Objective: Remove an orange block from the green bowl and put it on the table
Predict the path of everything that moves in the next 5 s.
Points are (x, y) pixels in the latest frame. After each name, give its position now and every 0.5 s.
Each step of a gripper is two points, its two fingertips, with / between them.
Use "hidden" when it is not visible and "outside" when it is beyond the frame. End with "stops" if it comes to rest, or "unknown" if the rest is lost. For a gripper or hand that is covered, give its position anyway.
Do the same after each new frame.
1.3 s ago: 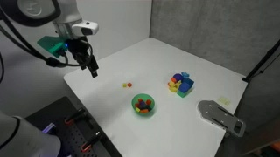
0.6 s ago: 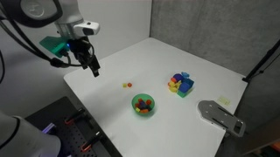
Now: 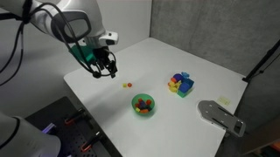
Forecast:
gripper: (113, 78)/(103, 70) (128, 82)/(119, 75) (138, 90)/(129, 83) (145, 98)/(136, 91) (148, 105)/(139, 98) (147, 105)/(138, 98) (149, 107)/(139, 100) (151, 107)/(143, 99) (154, 106)/(145, 99) (152, 106)/(146, 100) (150, 103)/(147, 100)

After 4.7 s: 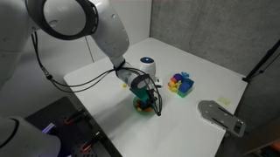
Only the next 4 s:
orange polyhedral block: (149, 102) (148, 98) (143, 90) (130, 84) (123, 85) (123, 89) (117, 88) stops
gripper: (151, 104)/(147, 101) (150, 100)/(148, 98) (145, 92)/(142, 90) (132, 85)/(129, 84) (124, 86)/(121, 84) (125, 88)/(121, 86) (130, 88)/(122, 83) (134, 84)/(125, 78) (133, 75)/(123, 70)

